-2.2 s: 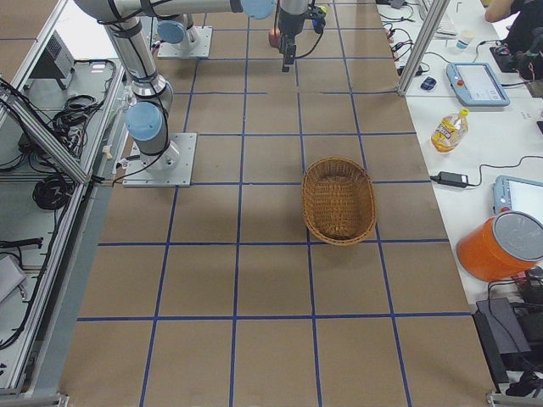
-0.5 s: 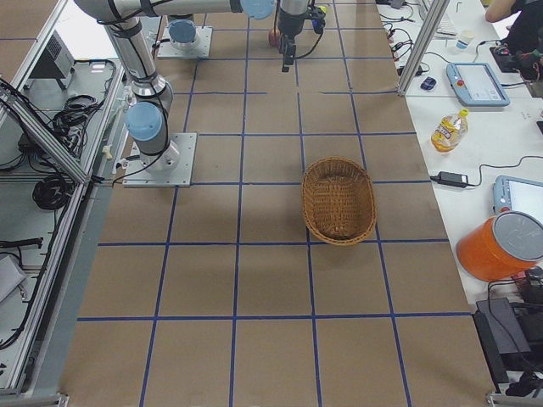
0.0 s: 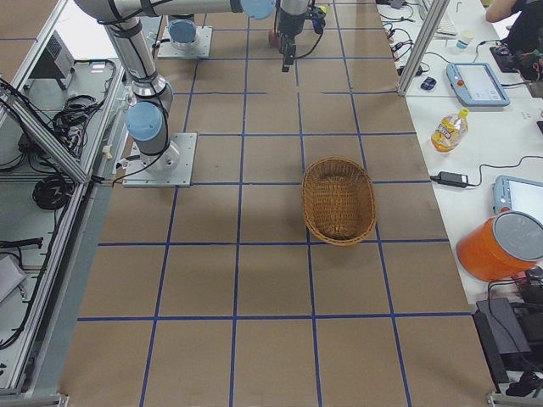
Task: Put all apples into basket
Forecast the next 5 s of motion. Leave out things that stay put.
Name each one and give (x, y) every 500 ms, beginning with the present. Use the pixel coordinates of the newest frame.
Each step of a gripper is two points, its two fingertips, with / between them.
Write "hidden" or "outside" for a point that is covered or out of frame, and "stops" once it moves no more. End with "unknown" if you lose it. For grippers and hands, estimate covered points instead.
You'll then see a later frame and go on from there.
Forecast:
red-yellow apple: (277, 38) hidden hidden hidden hidden (300, 87) (300, 87) (300, 87) (300, 87) (300, 87) (307, 92)
robot's left gripper: (280, 27)/(279, 36) (277, 31)/(276, 41) (281, 30)/(281, 38) (290, 47)/(293, 54) (293, 70)/(298, 76) (300, 66)/(304, 75) (310, 23)/(311, 33) outside/(298, 3) outside/(287, 3) (289, 2)/(285, 10) (288, 2)/(286, 9)
robot's right gripper: (282, 54)/(285, 72) (283, 56)/(286, 73) (284, 59)/(286, 76) (288, 60)/(290, 78) (286, 63)/(288, 80) (289, 64)/(291, 81) (302, 71)/(302, 87) (309, 67)/(307, 82) (305, 70)/(302, 85) (303, 75)/(300, 89) (302, 81)/(299, 94)

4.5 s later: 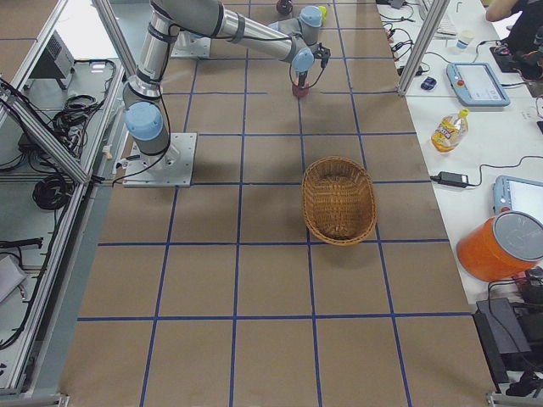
red-yellow apple: (300, 87) (307, 92) (313, 96) (320, 113) (329, 166) (335, 205) (334, 217) (334, 220) stops
dark red apple: (284, 8) hidden hidden hidden hidden (296, 87) stops
robot's left gripper: (289, 2)/(285, 10) (288, 2)/(286, 9) (294, 17)/(295, 25) (303, 49)/(308, 55) (296, 72)/(302, 80) (299, 51)/(308, 61) (304, 4)/(306, 13) outside/(310, 3) outside/(313, 6) (316, 2)/(316, 9) (321, 12)/(322, 19)
robot's right gripper: (303, 75)/(300, 90) (302, 81)/(299, 94) (310, 81)/(306, 92) (326, 106)/(321, 120) (334, 161)/(333, 179) (337, 202)/(339, 220) (335, 210)/(337, 228) (336, 211)/(340, 232) (334, 165)/(340, 185) (325, 93)/(329, 111) (308, 72)/(311, 88)

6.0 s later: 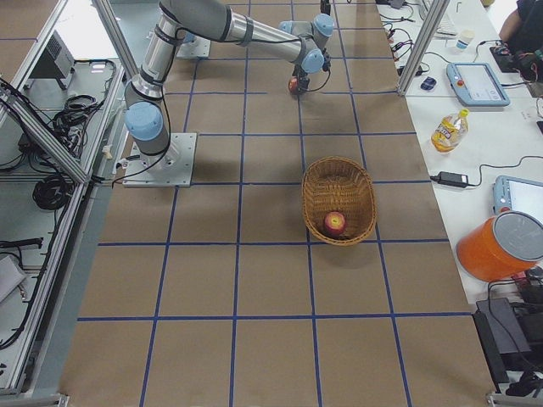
dark red apple: (298, 86) (300, 86) (313, 119) (328, 156) (331, 184) (329, 199) (327, 195) stops
green apple: hidden hidden hidden (313, 68) (306, 75) (299, 81) hidden hidden hidden (301, 81) (301, 81)
robot's left gripper: (323, 20)/(326, 26) (319, 27)/(322, 34) (318, 35)/(321, 42) (316, 63)/(321, 70) (301, 77)/(306, 85) (300, 64)/(306, 73) (303, 37)/(310, 46) outside/(296, 10) outside outside outside
robot's right gripper: (294, 76)/(297, 92) (297, 80)/(299, 94) (309, 92)/(310, 106) (325, 142)/(327, 159) (330, 188)/(334, 206) (328, 193)/(332, 212) (327, 178)/(332, 200) (324, 110)/(326, 129) (312, 71)/(311, 87) (302, 62)/(303, 78) (301, 65)/(304, 80)

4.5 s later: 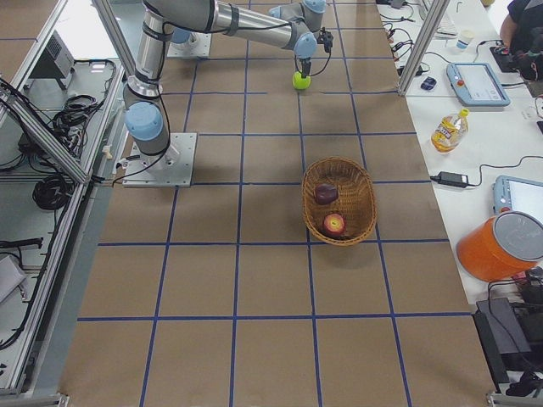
dark red apple: (326, 193) (326, 193) (326, 193) (326, 193) (326, 193) (326, 193) (326, 193) (326, 193) (324, 198) (323, 202) (322, 205)
green apple: (301, 81) (301, 81) (302, 80) (304, 80) (305, 80) (312, 105) (320, 132) (327, 160) (327, 168) (325, 173) (324, 176)
robot's right gripper: (302, 62)/(303, 78) (301, 65)/(304, 80) (302, 70)/(305, 85) (303, 76)/(305, 90) (307, 76)/(308, 89) (321, 93)/(320, 107) (328, 135)/(327, 151) (333, 157)/(333, 174) (331, 161)/(331, 178) (333, 159)/(333, 178) (329, 127)/(328, 147)

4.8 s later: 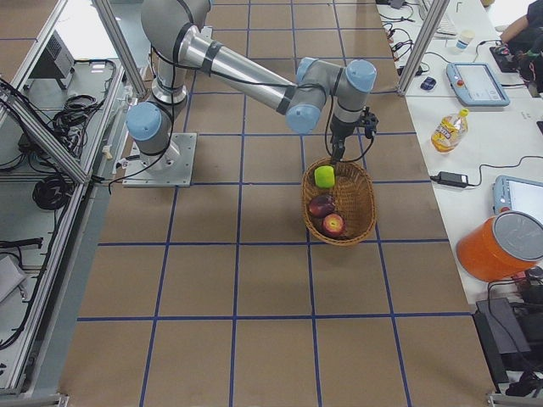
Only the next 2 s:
robot's right gripper: (333, 144)/(333, 164) (320, 100)/(317, 119) (296, 59)/(291, 76) (287, 55)/(282, 71) (286, 55)/(280, 72)

